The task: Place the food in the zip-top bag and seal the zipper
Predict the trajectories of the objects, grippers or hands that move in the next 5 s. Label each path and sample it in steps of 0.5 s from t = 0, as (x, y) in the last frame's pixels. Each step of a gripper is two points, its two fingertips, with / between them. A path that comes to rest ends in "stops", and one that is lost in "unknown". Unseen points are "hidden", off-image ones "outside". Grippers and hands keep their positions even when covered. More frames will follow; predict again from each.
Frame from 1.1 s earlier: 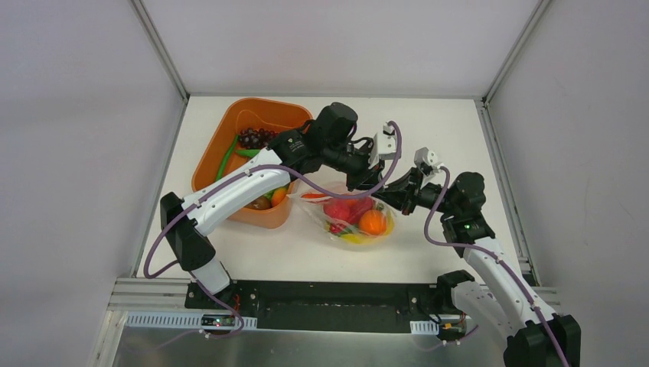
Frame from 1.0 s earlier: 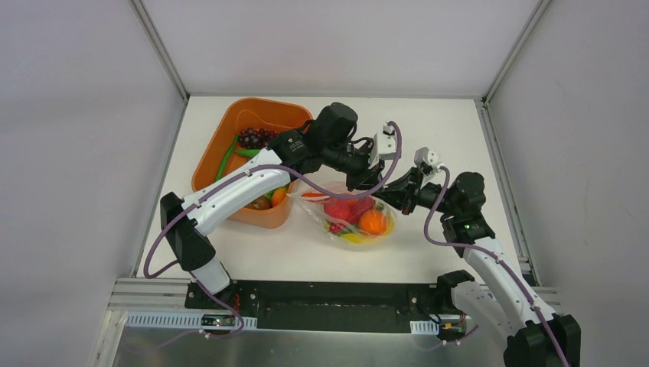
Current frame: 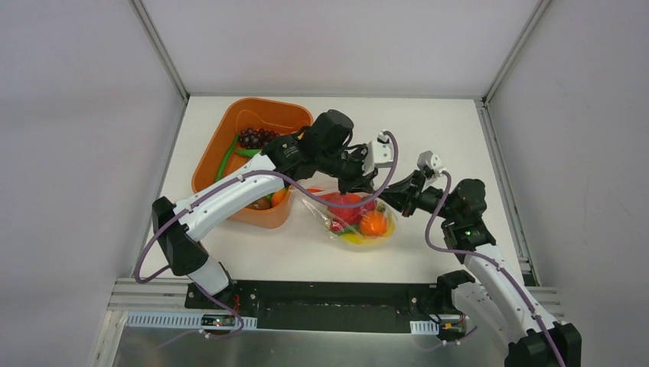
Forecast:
clear polka-dot zip-top bag of toy food: (352, 214) (352, 216) (351, 219) (357, 217) (357, 215) (357, 215) (357, 214) (358, 214) (360, 210) (370, 199) (377, 192)
robot's left gripper: (374, 188)/(374, 189) (371, 186)/(371, 187) (370, 192)/(371, 193) (367, 193)/(367, 194) (348, 191)/(348, 192) (333, 198)/(333, 199) (322, 197)/(322, 198) (311, 200)/(312, 201) (306, 201)/(307, 203) (303, 191)/(310, 207) (330, 154)/(344, 180)
robot's right gripper: (374, 191)/(374, 191) (372, 191)/(376, 180) (370, 194)/(371, 192) (379, 186)/(379, 186) (381, 183)/(381, 183) (381, 183)/(381, 183) (382, 181)/(382, 181) (384, 180)/(384, 180) (385, 179)/(385, 179) (403, 163)/(403, 163) (396, 167)/(396, 167)

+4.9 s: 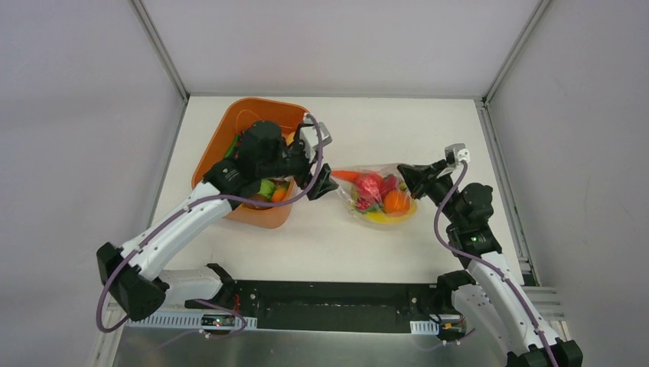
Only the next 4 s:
clear polka-dot zip-top bag of toy food: (377, 194) (376, 179) (373, 174) (363, 206) (355, 223) (348, 227) stops
robot's left gripper: (324, 157)/(338, 184) (332, 149)/(348, 173) (306, 149)/(328, 172) (308, 151)/(329, 173) (306, 152)/(327, 174) (295, 154)/(320, 172) (264, 150)/(293, 160) (231, 154)/(260, 150) (200, 176)/(230, 164)
robot's right gripper: (399, 165)/(399, 165) (404, 136)/(404, 136) (384, 177)/(384, 177) (373, 203)/(378, 190) (375, 173)/(388, 179) (366, 199)/(383, 204) (398, 166)/(422, 173) (416, 166)/(440, 181) (422, 161)/(445, 178)

